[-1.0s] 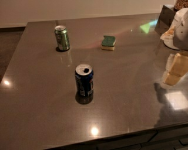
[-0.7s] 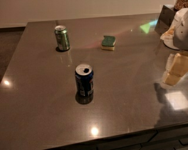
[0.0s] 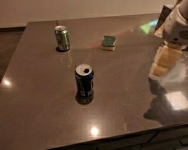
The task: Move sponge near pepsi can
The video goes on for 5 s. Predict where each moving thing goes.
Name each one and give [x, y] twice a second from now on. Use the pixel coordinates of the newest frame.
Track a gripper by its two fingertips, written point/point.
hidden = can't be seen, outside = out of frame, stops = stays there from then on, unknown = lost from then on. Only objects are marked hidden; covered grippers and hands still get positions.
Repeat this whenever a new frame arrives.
robot gripper: [153, 78]/[153, 71] [140, 68]/[140, 61] [132, 59]/[132, 54] [124, 52]/[125, 48] [117, 48]/[118, 44] [111, 48]/[112, 44] [106, 50]/[108, 45] [102, 51]/[105, 45] [102, 51]/[104, 45] [104, 49]/[106, 44] [106, 48]/[107, 43]

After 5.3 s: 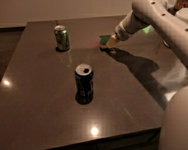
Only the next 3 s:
green and yellow sponge: [106, 42] [103, 42] [102, 46] [98, 57] [97, 64] [96, 70] [96, 75]
robot gripper: [108, 47]/[108, 42] [107, 48]/[107, 44] [108, 53]/[108, 49] [108, 63]/[107, 58] [107, 70]/[106, 64] [106, 76]/[105, 69] [106, 81]/[104, 74]

